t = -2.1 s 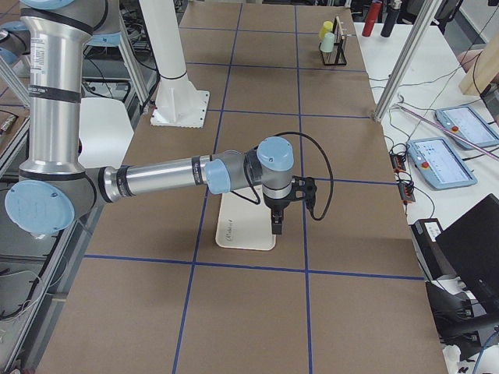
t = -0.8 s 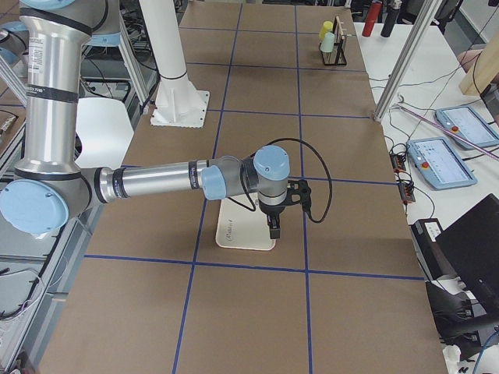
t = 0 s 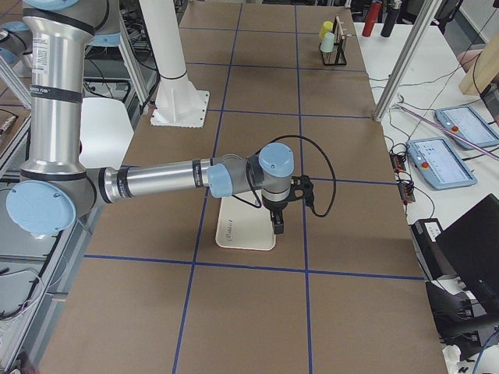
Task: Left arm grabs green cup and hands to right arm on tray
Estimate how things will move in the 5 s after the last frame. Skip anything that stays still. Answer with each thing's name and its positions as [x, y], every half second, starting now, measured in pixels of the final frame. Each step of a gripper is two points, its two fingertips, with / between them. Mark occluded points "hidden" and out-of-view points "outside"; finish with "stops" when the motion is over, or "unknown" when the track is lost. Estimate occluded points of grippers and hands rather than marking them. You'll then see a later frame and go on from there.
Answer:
pale green cup: [327, 42] [327, 42] [327, 42] [327, 42] [327, 42] [327, 42] [327, 42] [327, 42] [327, 39] [326, 30] [324, 22]
robot's left gripper: outside/[277, 4] [294, 10]/[293, 16] [308, 23]/[308, 30] [315, 30]/[316, 37] [319, 35]/[319, 43] [321, 37]/[322, 45] [324, 37]/[325, 46] [325, 39]/[326, 47] [326, 40]/[327, 47] [332, 28]/[333, 34] [322, 17]/[323, 23]

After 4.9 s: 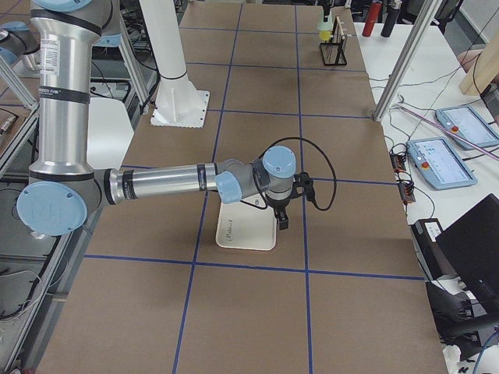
pale green cup: [325, 22] [315, 25] [298, 42] [289, 42] [283, 35] [277, 25] [273, 20] [269, 18] [265, 19] [261, 19] [260, 21]
robot's left gripper: [324, 18]/[324, 24] [314, 21]/[315, 26] [295, 42]/[299, 44] [283, 50]/[290, 46] [278, 38]/[287, 28] [272, 28]/[281, 16] [266, 24]/[277, 12] [264, 21]/[275, 9] [262, 21]/[273, 9] [256, 25]/[268, 14] [255, 25]/[266, 14]
robot's right gripper: [273, 202]/[280, 225] [282, 187]/[288, 210] [291, 142]/[291, 163] [290, 101]/[286, 122] [285, 76]/[279, 98] [282, 49]/[275, 72] [272, 38]/[266, 60] [264, 31]/[258, 51] [264, 28]/[259, 45] stops

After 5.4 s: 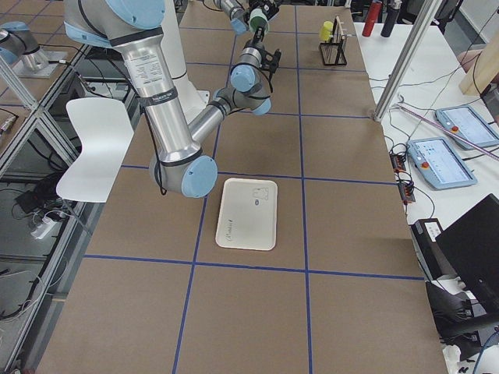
pale green cup: [259, 22] [258, 23] [259, 28] [263, 42] [266, 56] [270, 87] [272, 134] [275, 182] [268, 191] [260, 198] [252, 205]
robot's left gripper: [253, 27]/[264, 16] [252, 28]/[264, 17] [252, 28]/[264, 17] [249, 28]/[265, 13] [254, 24]/[268, 8] [270, 19]/[283, 3] [282, 16]/[293, 3] [292, 6]/outside [295, 1]/outside outside outside
robot's right gripper: [263, 25]/[259, 41] [260, 26]/[257, 39] [258, 28]/[256, 33] [257, 31]/[257, 32] [262, 46]/[261, 47] [271, 96]/[271, 97] [281, 144]/[281, 145] [276, 190]/[276, 191] [262, 204]/[262, 205] [256, 206]/[256, 207] [254, 210]/[254, 210]

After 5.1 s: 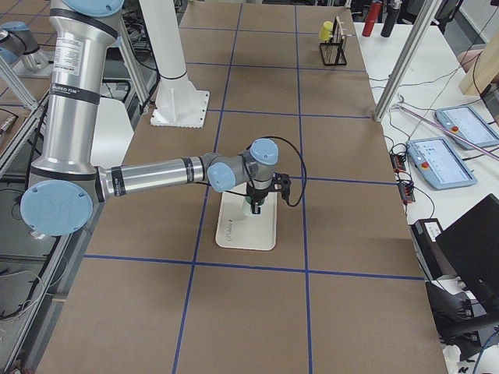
robot's left gripper: outside outside outside outside outside/[281, 2] outside/[275, 1] stops
robot's right gripper: [253, 210]/[253, 211] [252, 212]/[253, 215] [253, 201]/[254, 216] [260, 184]/[261, 207] [267, 185]/[267, 209] [276, 192]/[278, 217] [277, 194]/[279, 218] [276, 194]/[278, 218] [275, 191]/[277, 215] [274, 190]/[276, 214] [270, 194]/[272, 219]

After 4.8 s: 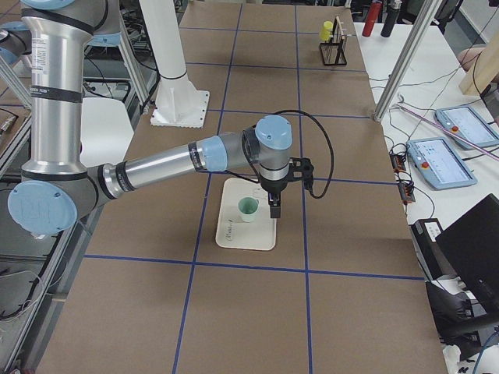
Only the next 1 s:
robot's right gripper: [273, 192]/[274, 216] [267, 200]/[268, 225] [265, 205]/[266, 230]

